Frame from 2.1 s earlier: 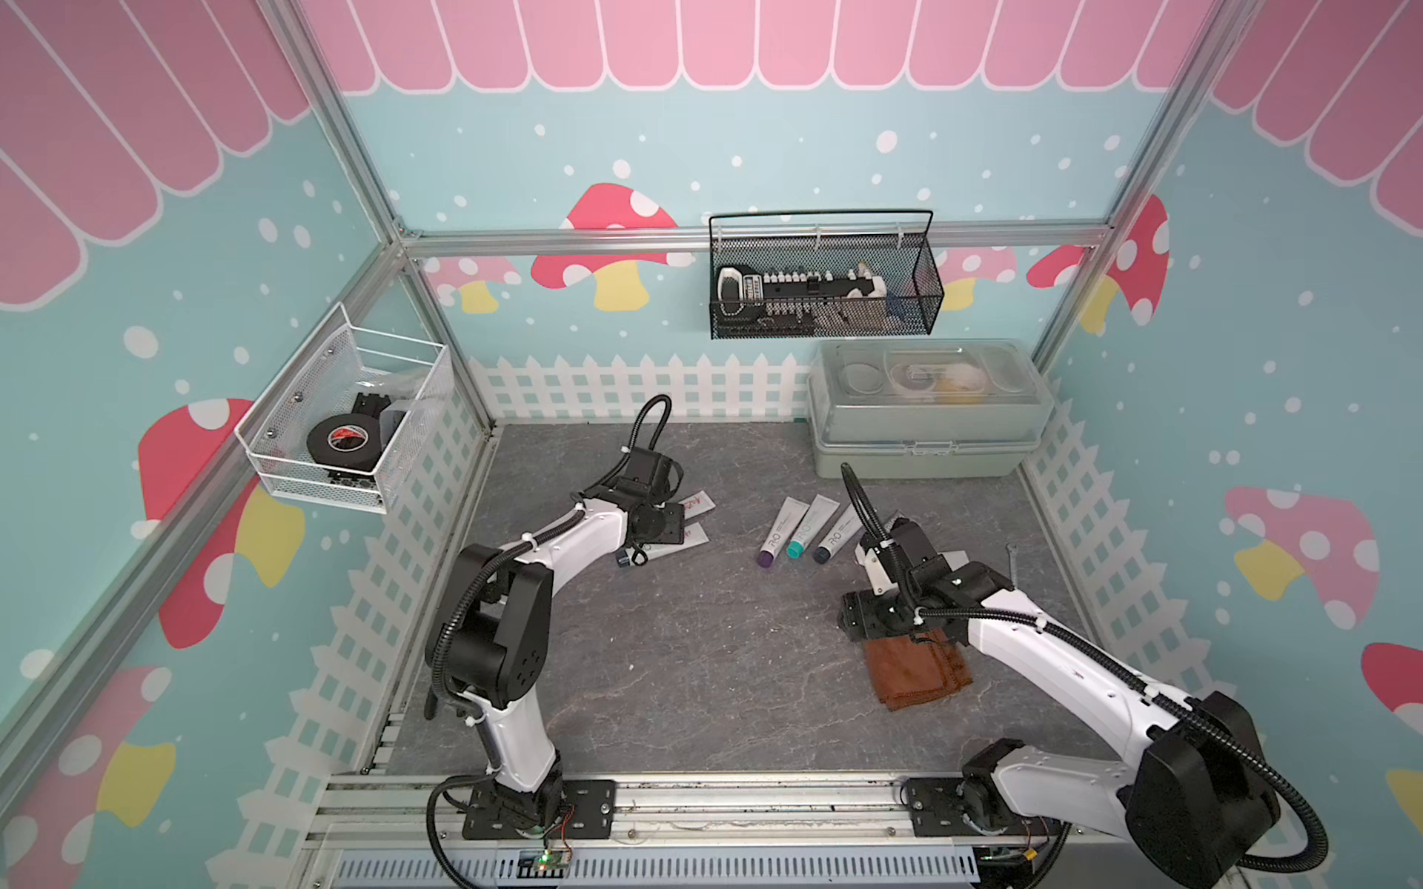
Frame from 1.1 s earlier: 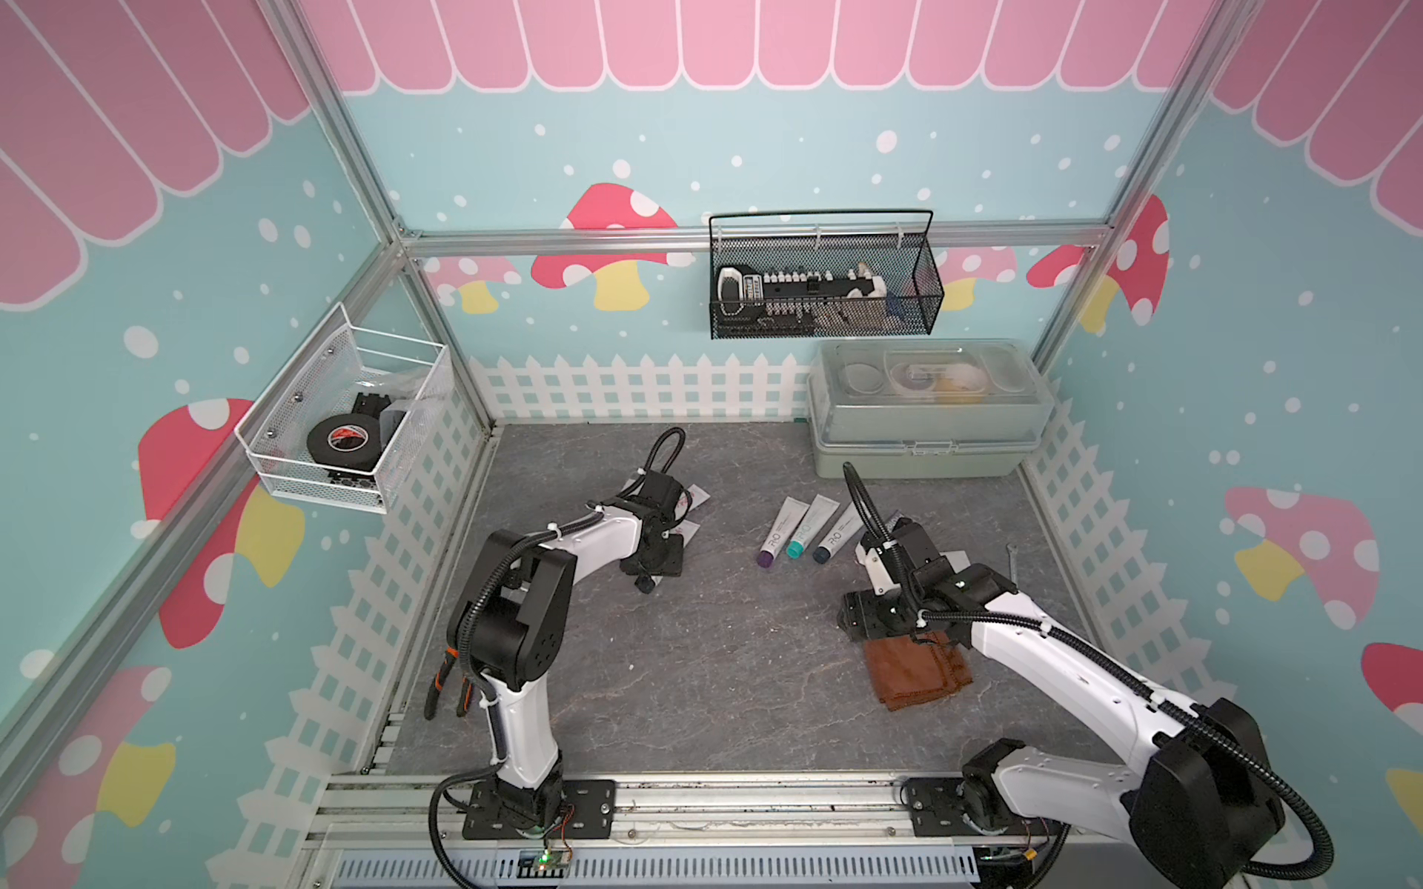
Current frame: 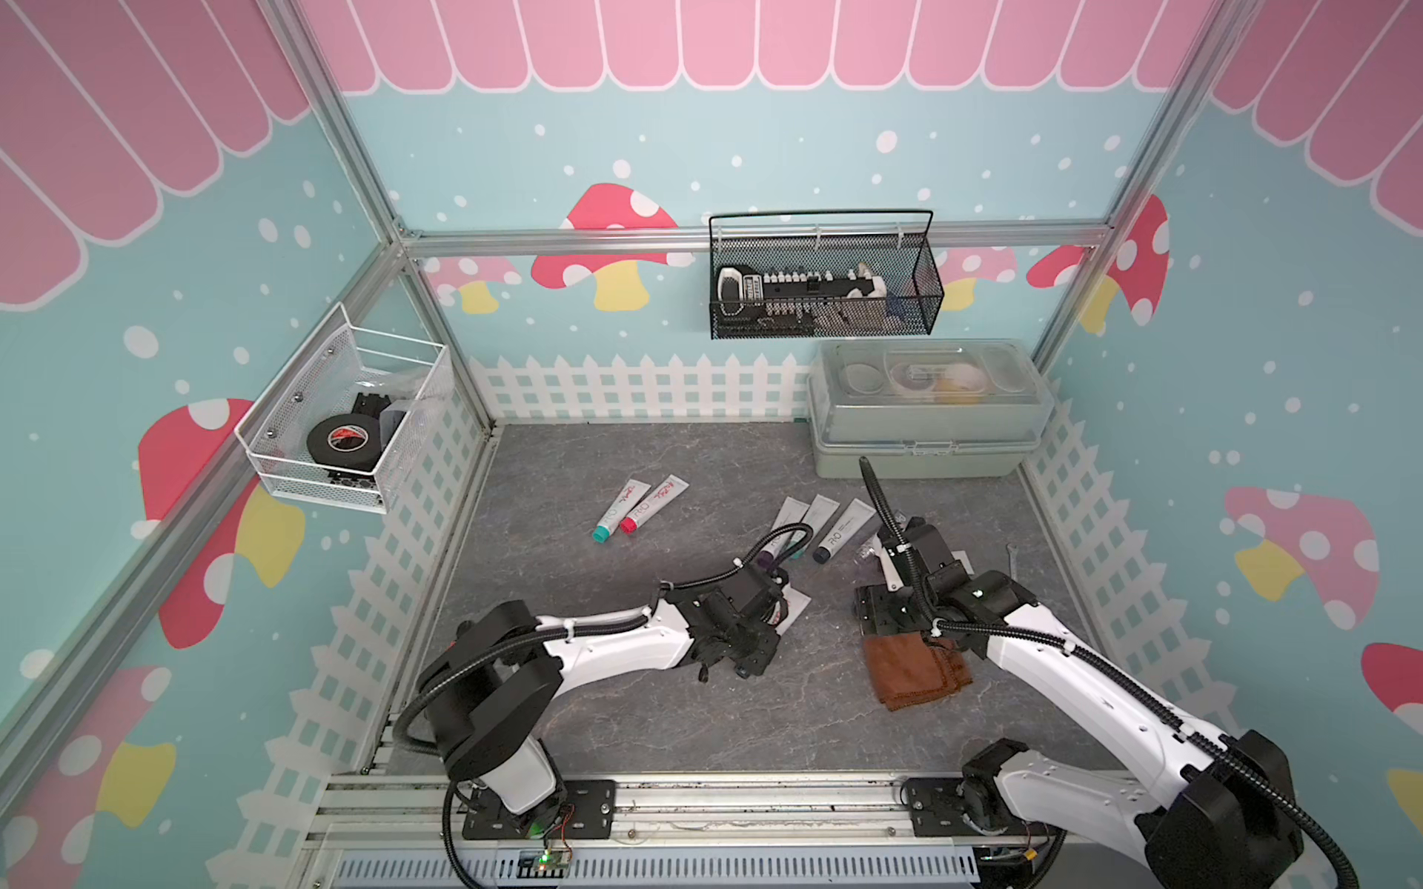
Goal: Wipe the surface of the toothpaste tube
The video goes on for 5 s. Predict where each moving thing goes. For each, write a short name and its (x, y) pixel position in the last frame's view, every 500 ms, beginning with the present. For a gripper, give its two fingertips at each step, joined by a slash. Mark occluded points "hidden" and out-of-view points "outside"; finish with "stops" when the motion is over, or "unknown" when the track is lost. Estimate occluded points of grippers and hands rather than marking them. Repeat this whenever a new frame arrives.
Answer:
toothpaste tube with dark blue cap: (772, 627) (792, 642) (794, 644) (801, 645) stops
brown cloth: (914, 667) (914, 667) (914, 667) (912, 665) (888, 659) (867, 659) (884, 657) (865, 662) (896, 658) (856, 667) (876, 654)
robot's left gripper: (759, 638)/(771, 646) (766, 651)/(789, 669) (763, 664)/(783, 680) (767, 669)/(780, 678) (787, 669)/(798, 678) stops
robot's right gripper: (855, 609)/(898, 603) (857, 621)/(901, 616) (854, 623)/(898, 618) (852, 627)/(887, 622) (850, 620)/(853, 619) (823, 636)/(825, 636) (847, 620)/(849, 619) (819, 638)/(821, 638) (852, 625)/(853, 624) (810, 643)/(811, 642) (837, 620)/(839, 619)

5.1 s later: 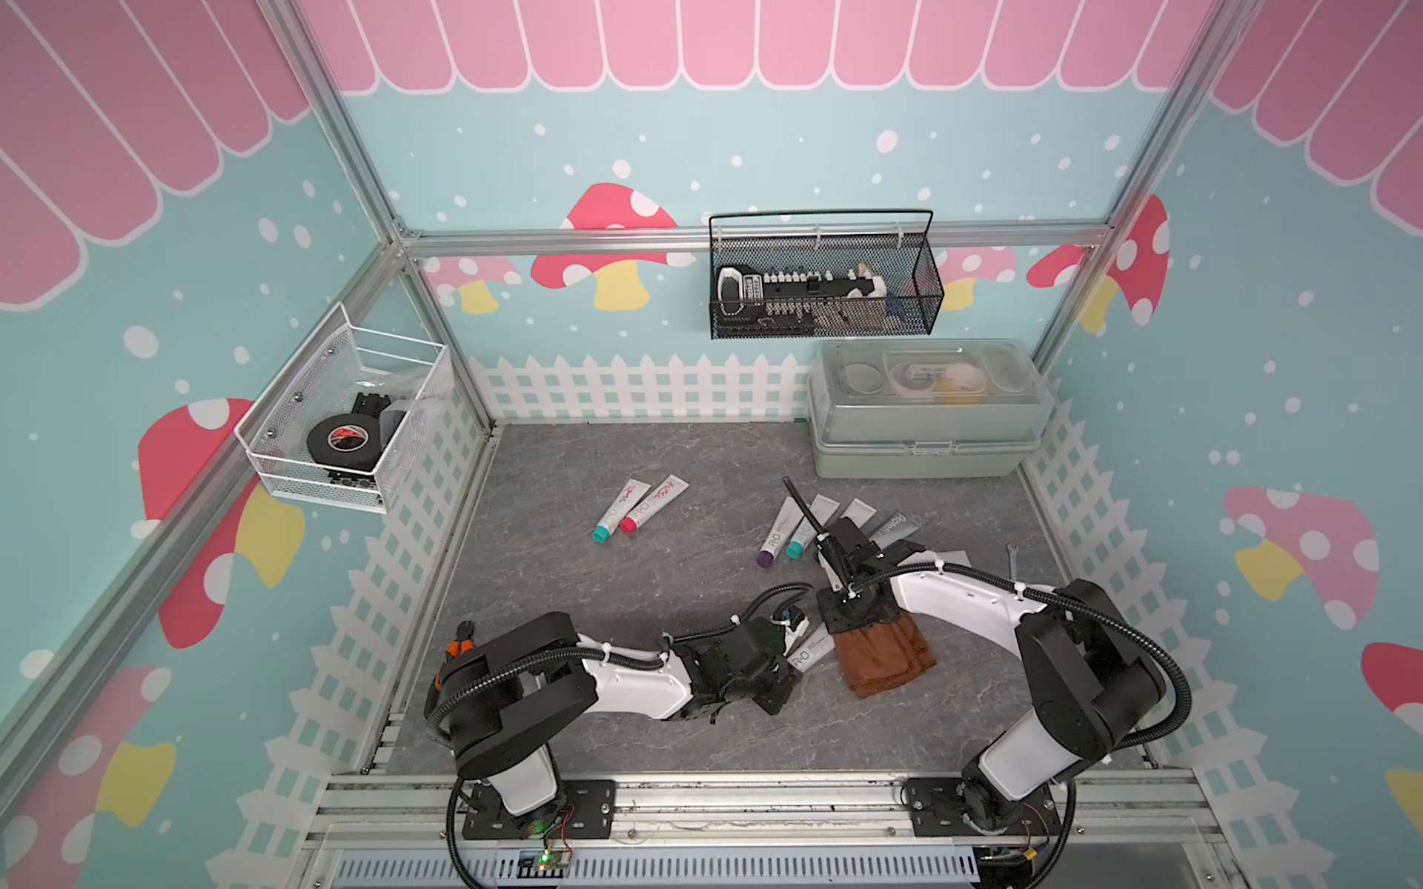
robot's right gripper: (838, 619)/(840, 618) (806, 639)/(808, 638) (832, 618)/(834, 617) (800, 644)/(802, 643) (837, 625)/(838, 625) (817, 643)/(819, 642) (841, 623)/(843, 622) (826, 625)/(828, 625) (829, 619)/(831, 619) (835, 617)/(836, 617) (815, 635)/(817, 635)

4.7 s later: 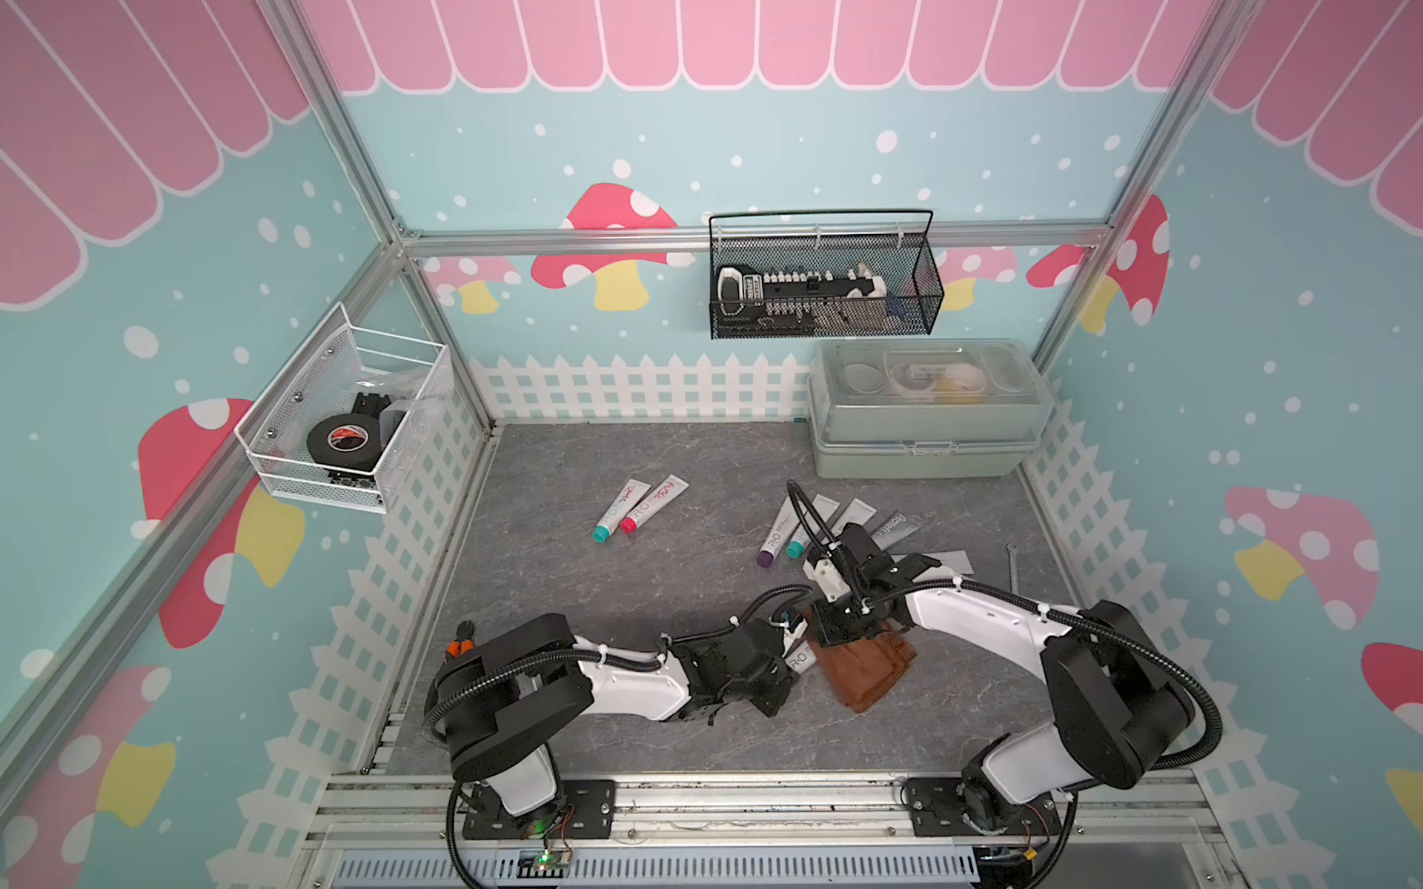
toothpaste tube with dark blue cap: (805, 653) (808, 652) (807, 653) (805, 653) (807, 651) (804, 652) (800, 648) (763, 633) (711, 608) (728, 570) (741, 539)
brown cloth: (860, 660) (878, 652) (876, 653) (869, 656) (883, 648) (872, 653) (877, 653) (898, 649) stops
robot's left gripper: (785, 668)/(797, 678) (785, 668)/(796, 678) (785, 668)/(796, 678) (785, 668)/(796, 678) (784, 666)/(795, 675) (781, 668)/(793, 677) (780, 666)/(792, 676) (754, 659)/(767, 667) (685, 637)/(700, 640) (718, 597)/(732, 601) (738, 557)/(755, 561)
robot's right gripper: (813, 635)/(815, 635) (831, 625)/(832, 625) (840, 619)/(841, 619) (816, 640)/(817, 639) (845, 616)/(846, 615) (822, 630)/(823, 629) (823, 627)/(824, 627) (847, 627)/(871, 620) (841, 610)/(875, 602) (840, 627)/(872, 620) (837, 627)/(870, 620)

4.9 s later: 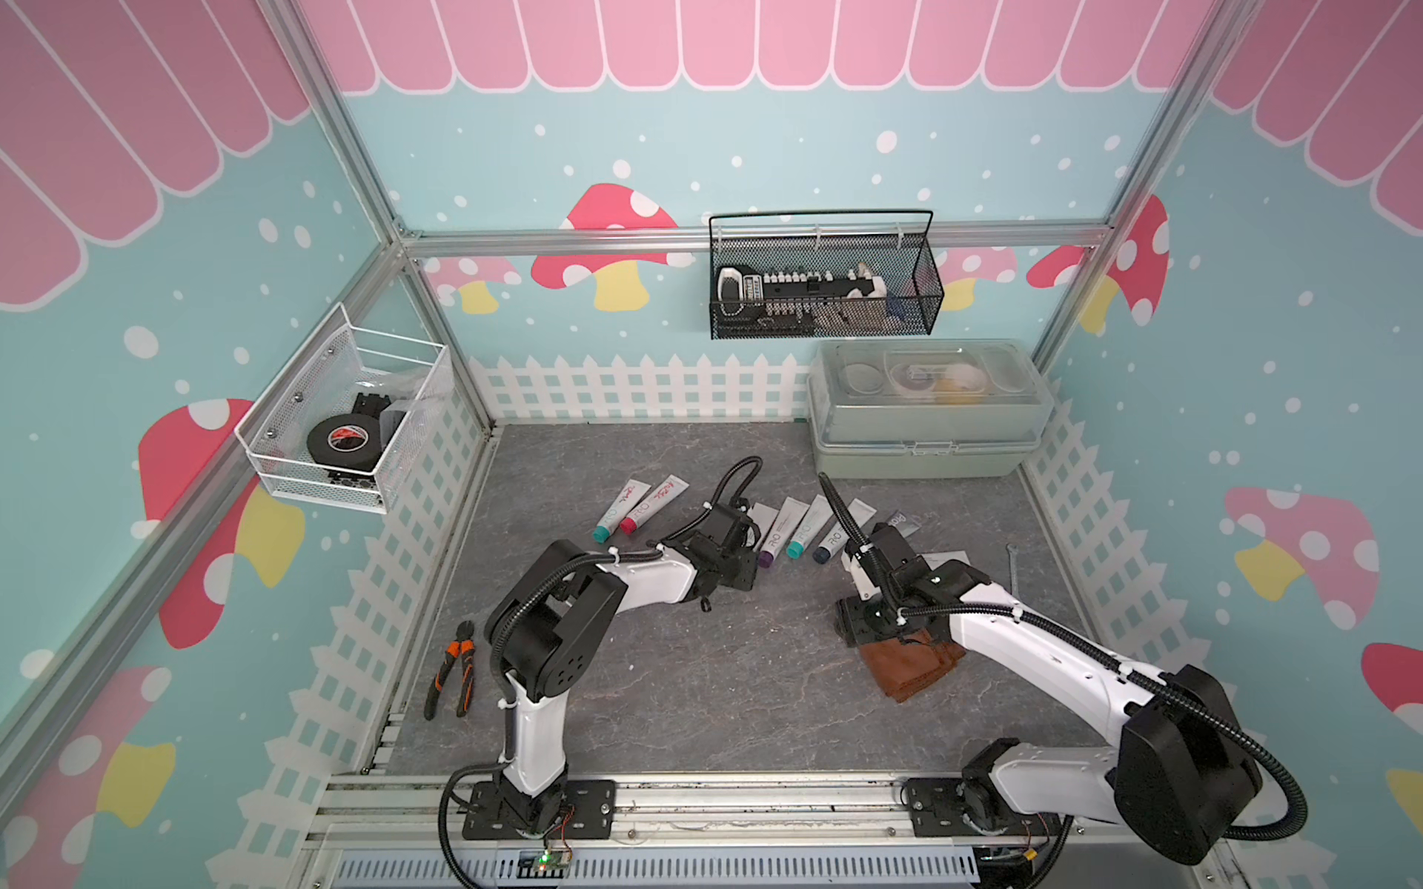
toothpaste tube with pink cap: (654, 502) (654, 502) (654, 502) (654, 502) (654, 502) (655, 501) (658, 498) (660, 496) (743, 555) (785, 619) (796, 649)
robot's left gripper: (737, 560)/(751, 564) (717, 540)/(748, 547) (692, 526)/(724, 530) (628, 518)/(660, 514) (624, 509)/(656, 505) (633, 516)/(662, 514) (651, 524)/(662, 523) (659, 522)/(671, 522) (733, 590)/(745, 595) (776, 661)/(788, 671) (765, 665)/(786, 680)
robot's right gripper: (838, 627)/(870, 620) (833, 627)/(866, 620) (834, 630)/(866, 623) (835, 635)/(867, 628) (835, 635)/(867, 628) (834, 635)/(866, 628) (834, 635)/(866, 628) (838, 634)/(870, 626) (861, 612)/(896, 608) (867, 611)/(901, 609) (855, 619)/(887, 617)

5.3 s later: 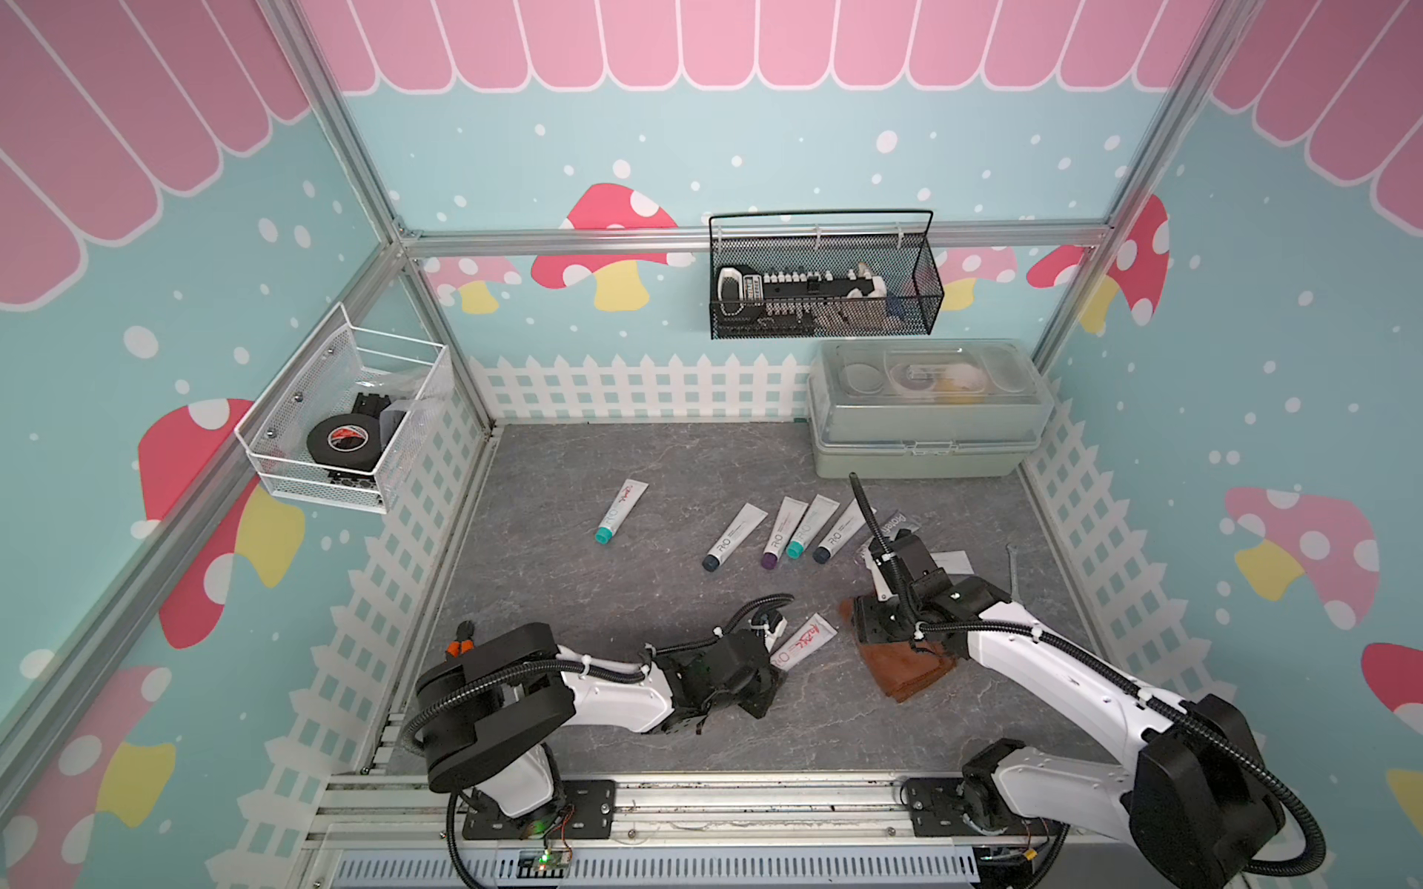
brown cloth: (907, 651) (907, 651) (907, 651) (900, 653) (874, 662) (866, 665) (867, 665) (877, 663) (882, 663) (873, 666) (892, 657)
robot's left gripper: (766, 665)/(785, 679) (771, 666)/(787, 677) (770, 667)/(787, 679) (782, 665)/(794, 674) stops
robot's right gripper: (852, 621)/(884, 618) (844, 619)/(876, 616) (848, 618)/(864, 616) (850, 618)/(854, 618) (818, 637)/(821, 636) (827, 625)/(829, 624) (817, 637)/(819, 637) (828, 637)/(830, 637) (829, 634)/(831, 634) (820, 643)/(822, 642) (853, 618)/(855, 618)

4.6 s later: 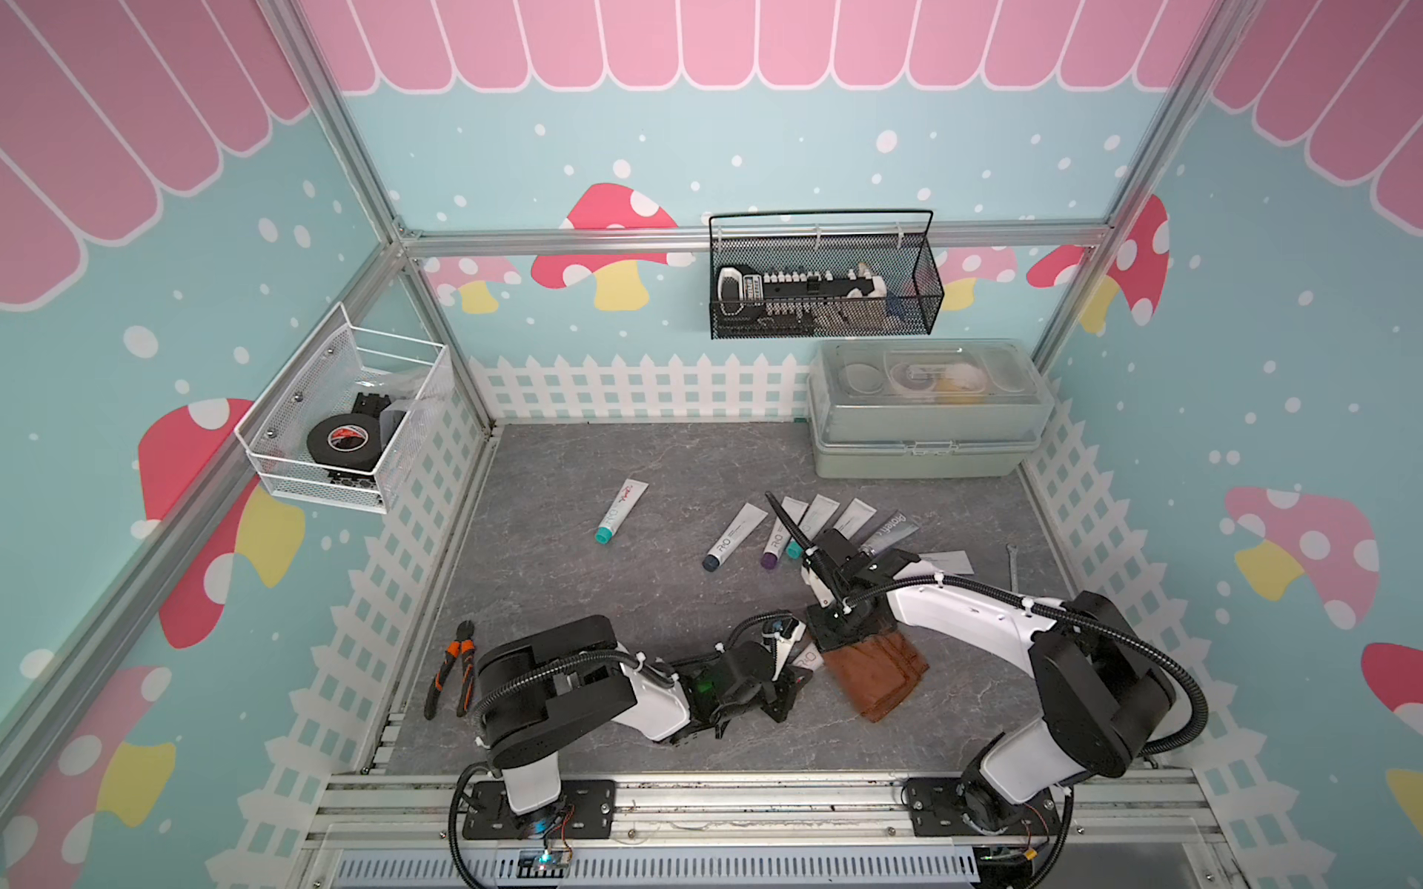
robot's right gripper: (824, 638)/(826, 638) (851, 618)/(854, 618) (826, 641)/(828, 640) (846, 619)/(848, 618) (832, 631)/(834, 631) (831, 627)/(833, 627) (838, 622)/(840, 622) (828, 628)/(831, 627) (846, 614)/(848, 613) (820, 633)/(822, 632) (836, 615)/(838, 614)

